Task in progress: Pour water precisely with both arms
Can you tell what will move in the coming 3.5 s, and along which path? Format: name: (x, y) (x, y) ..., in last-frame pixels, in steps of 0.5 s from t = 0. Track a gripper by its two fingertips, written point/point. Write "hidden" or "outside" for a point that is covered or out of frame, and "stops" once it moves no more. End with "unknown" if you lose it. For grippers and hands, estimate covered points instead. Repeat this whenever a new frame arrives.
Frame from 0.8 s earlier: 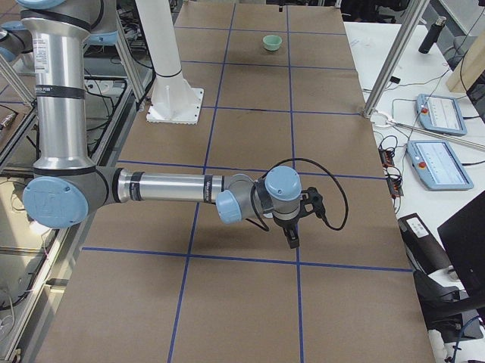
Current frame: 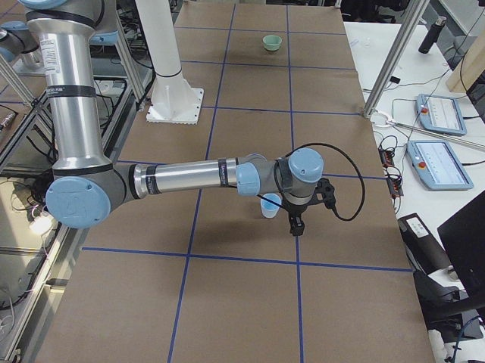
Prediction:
robot's right gripper: (287, 207)/(293, 231) (281, 209)/(286, 234) (276, 217)/(281, 242) stops

